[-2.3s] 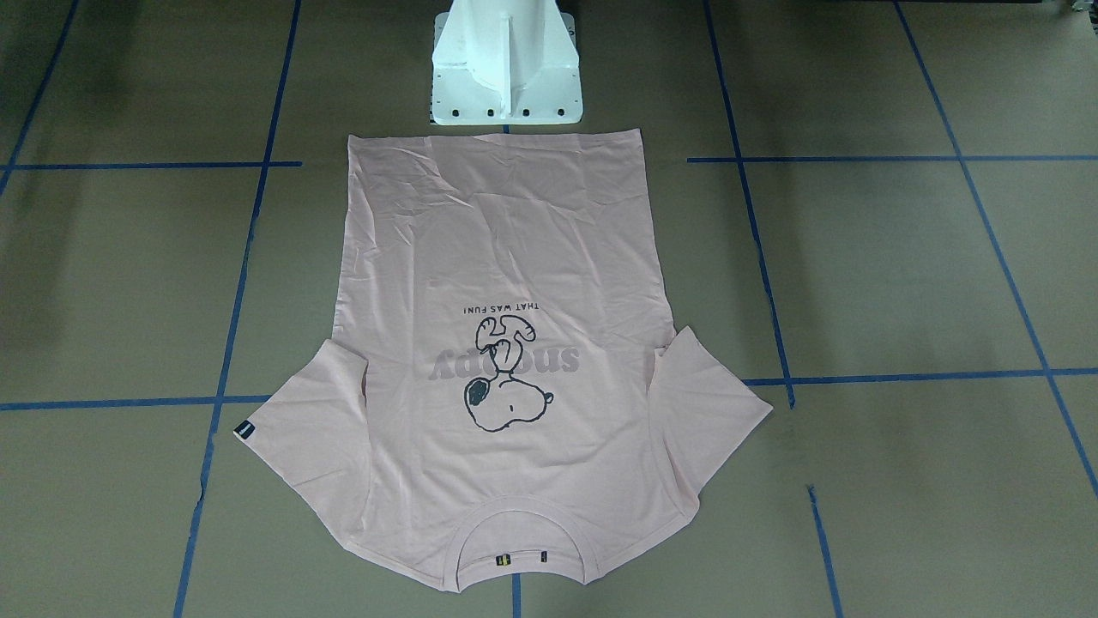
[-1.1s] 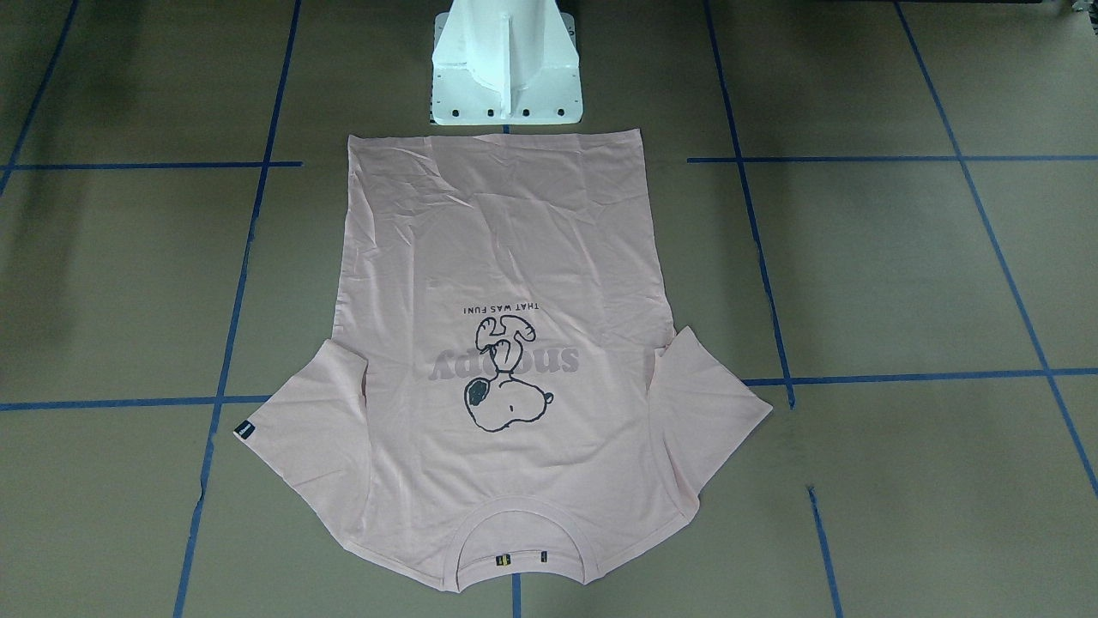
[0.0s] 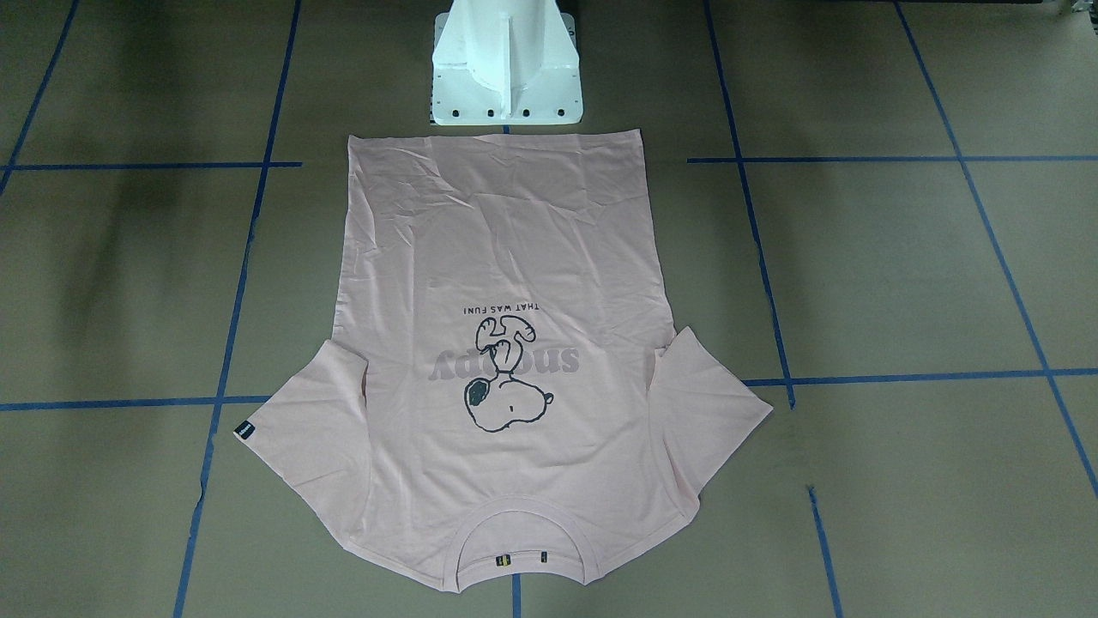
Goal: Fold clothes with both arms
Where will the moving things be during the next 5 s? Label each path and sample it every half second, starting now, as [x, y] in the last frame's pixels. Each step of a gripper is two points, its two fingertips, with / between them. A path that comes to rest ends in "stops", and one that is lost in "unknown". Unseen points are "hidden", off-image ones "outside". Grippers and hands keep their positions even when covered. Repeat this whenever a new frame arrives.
robot's left gripper: outside outside/[1046, 305] outside/[1033, 308] stops
robot's right gripper: outside [216, 438]/[150, 443] [266, 461]/[217, 464] [263, 458]/[218, 460] [259, 451]/[215, 453] [263, 443]/[220, 446] [265, 440]/[223, 443] [261, 440]/[232, 441] [265, 432]/[264, 432] [389, 399]/[388, 399] [427, 399]/[416, 397]

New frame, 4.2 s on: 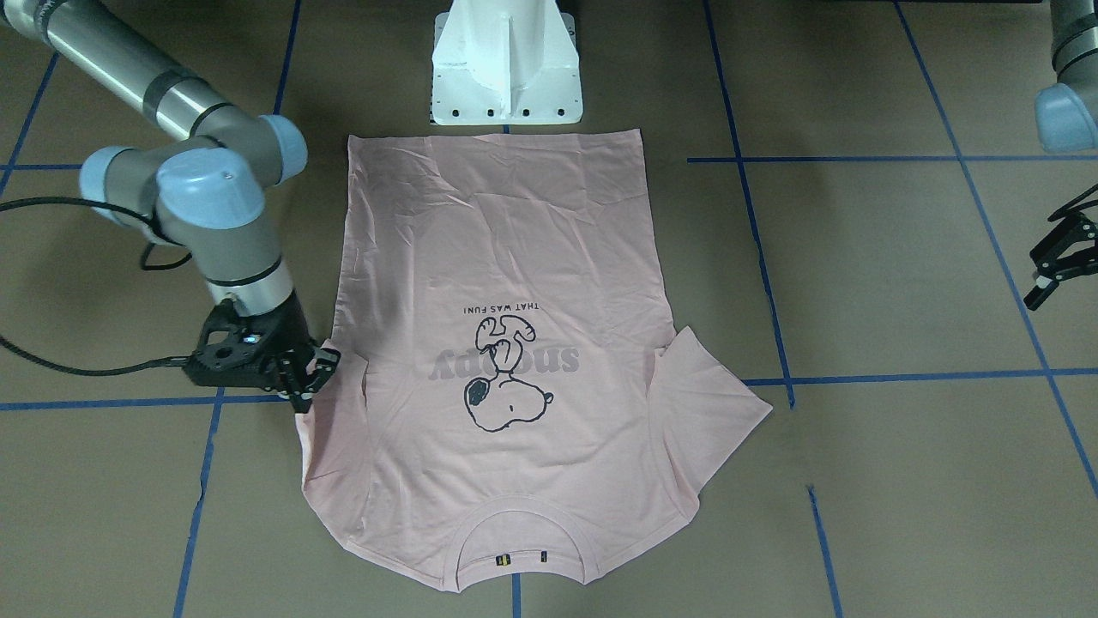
robot's left gripper: outside/[1031, 309] outside/[1031, 308] outside/[1027, 305] [1011, 355]/[940, 329] [833, 386]/[799, 381] [796, 406]/[763, 405] [787, 407]/[758, 405] [785, 412]/[757, 411] [777, 412]/[754, 411] [770, 408]/[747, 407] [753, 405]/[751, 405]
robot's right gripper: [307, 413]/[305, 413] [422, 394]/[421, 394] [429, 411]/[385, 404] [359, 413]/[284, 419] [240, 381]/[159, 399] [229, 376]/[147, 394] stops

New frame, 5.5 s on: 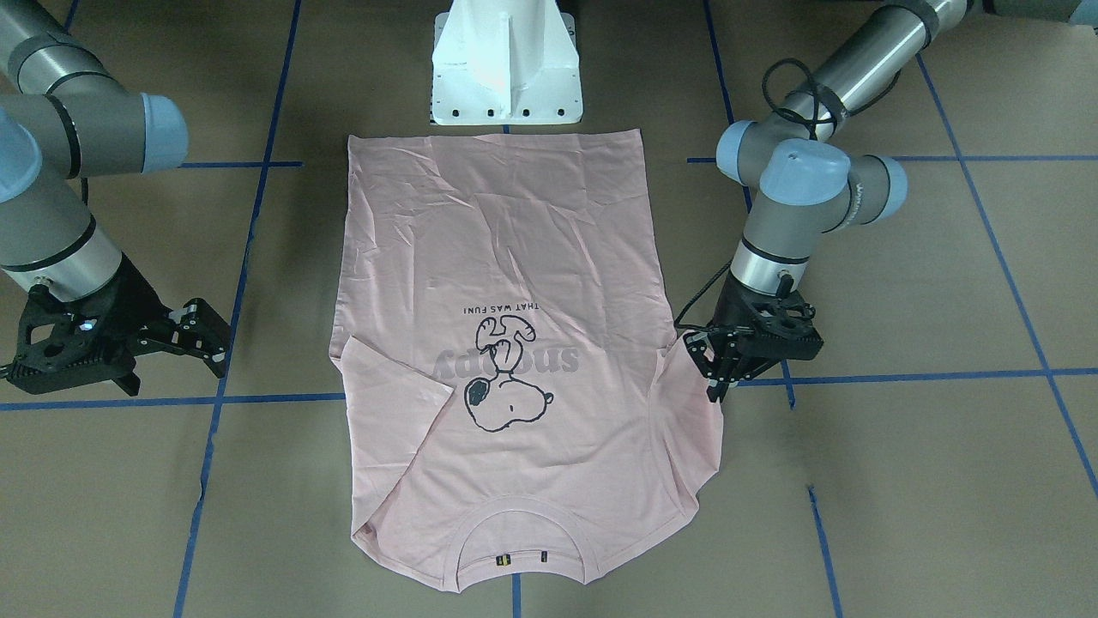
robot's left gripper: [713, 399]/[712, 399] [627, 391]/[626, 391] [625, 402]/[605, 403] [644, 366]/[582, 360] [634, 261]/[575, 247] [613, 166]/[562, 155] [639, 145]/[597, 141] [646, 147]/[614, 146] [641, 145]/[617, 144] [628, 142]/[627, 142] [625, 140]/[624, 140]
robot's right gripper: [221, 375]/[139, 393] [221, 376]/[140, 393] [222, 375]/[141, 393] [263, 350]/[186, 364] [349, 241]/[285, 248] [386, 162]/[333, 163] [394, 146]/[343, 148] [394, 146]/[343, 148] [393, 146]/[342, 148] [393, 146]/[343, 148] [392, 145]/[354, 144]

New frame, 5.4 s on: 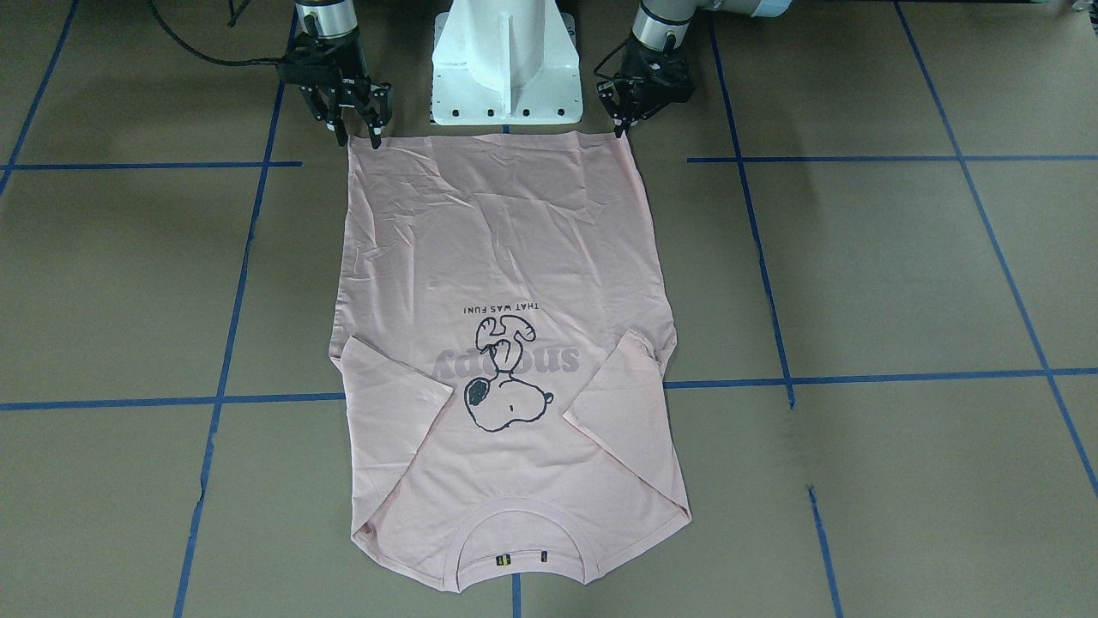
pink Snoopy T-shirt: [506, 360] [506, 360] [506, 360] [506, 359] [506, 358] [505, 344] [499, 278] [501, 297] [506, 339] [508, 360] [510, 362]
robot's left gripper: [619, 137]/[618, 137] [617, 135]/[616, 135] [616, 134]/[615, 134] [616, 134]/[615, 134] [615, 134]/[614, 134] [611, 118]/[610, 118] [618, 29]/[616, 29] [627, 72]/[625, 71] [668, 186]/[666, 186] [683, 292]/[681, 292] [698, 383]/[697, 383]
robot's right gripper: [378, 151]/[347, 148] [366, 156]/[336, 153] [364, 156]/[341, 154] [365, 153]/[345, 151] [356, 150]/[354, 150] [356, 135]/[355, 135] [327, 50]/[325, 50] [349, 85]/[348, 85] [317, 236]/[316, 235] [321, 346]/[320, 346] [333, 428]/[332, 428]

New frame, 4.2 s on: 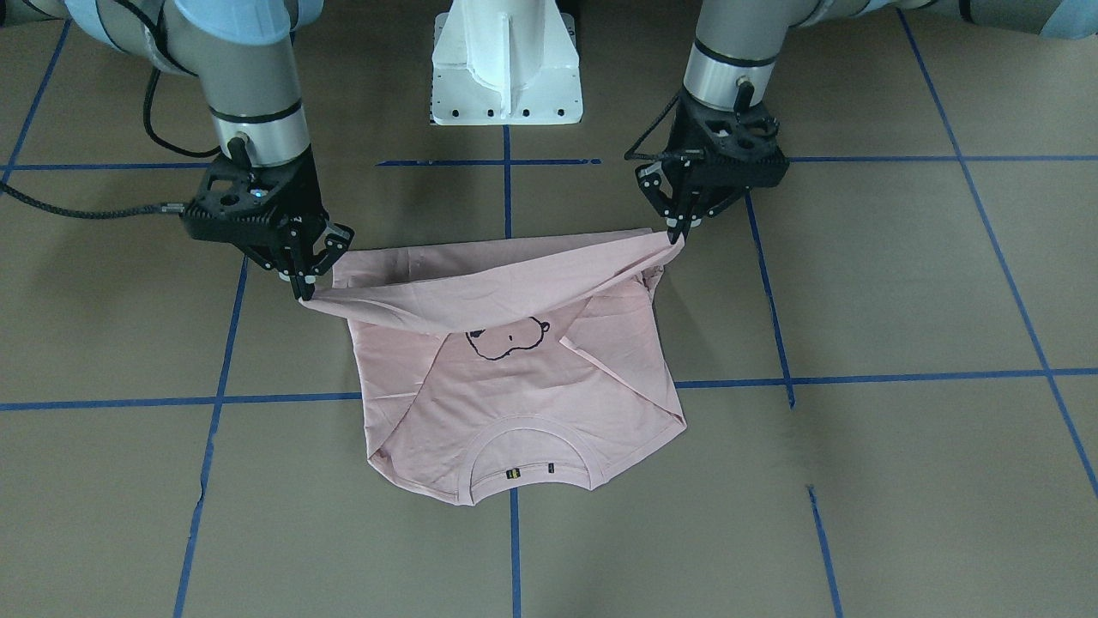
robot's left gripper: [675, 237]/[674, 237] [693, 342]/[691, 342] [701, 397]/[699, 397] [700, 399]/[699, 399] [700, 397]/[698, 397] [700, 398]/[699, 398] [704, 402]/[696, 402] [728, 379]/[673, 371] [735, 284]/[676, 273] [674, 245]/[643, 244] [663, 239]/[634, 238]
robot's right gripper: [308, 293]/[307, 293] [330, 390]/[329, 389] [332, 444]/[331, 444] [330, 451]/[329, 451] [329, 463]/[328, 463] [328, 468]/[326, 468] [329, 468]/[326, 467] [345, 466]/[287, 465] [298, 430]/[220, 441] stops

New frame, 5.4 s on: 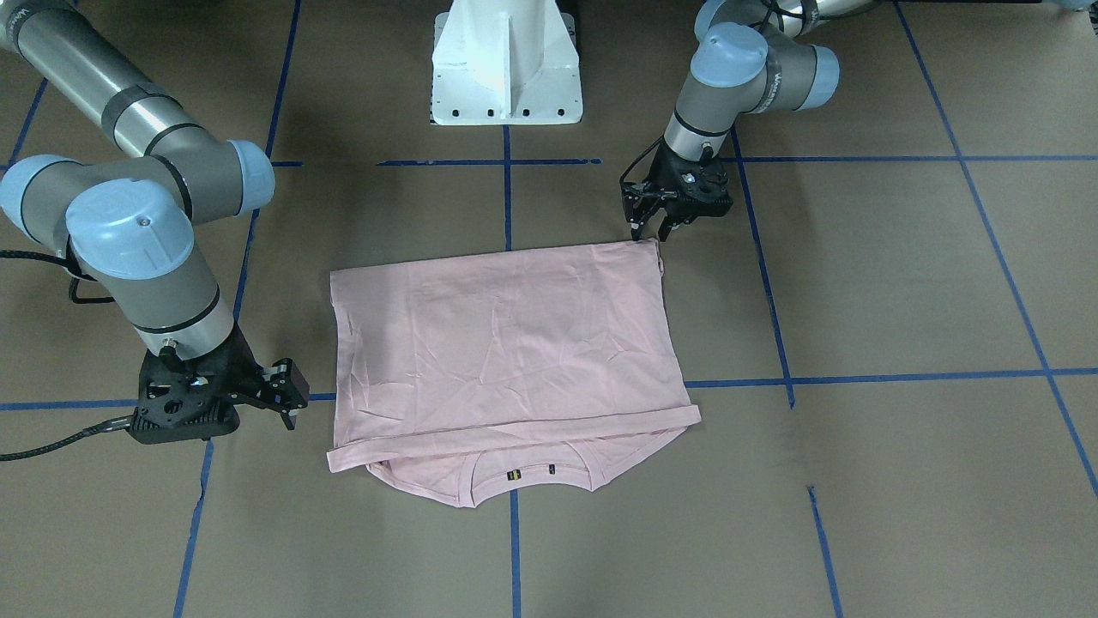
pink Snoopy T-shirt: [511, 364] [511, 364] [511, 364] [511, 364] [518, 368] [528, 374] [556, 391] [593, 415] [631, 439] [648, 450] [648, 450]
robot's left gripper: [660, 239]/[634, 238] [660, 240]/[633, 238] [668, 248]/[638, 246] [659, 257]/[630, 255] [646, 257]/[640, 256] [669, 277]/[668, 277] [768, 379]/[767, 379] [827, 513]/[826, 513] [874, 527]/[838, 520] [910, 517]/[834, 498] [909, 514]/[833, 495]
robot's right gripper: [291, 428]/[213, 438] [290, 428]/[212, 439] [289, 429]/[211, 439] [287, 429]/[209, 439] [286, 429]/[209, 438] [288, 428]/[210, 438] [287, 428]/[210, 438] [289, 428]/[212, 438] [370, 428]/[300, 426] [479, 403]/[441, 388] [491, 388]/[465, 375]

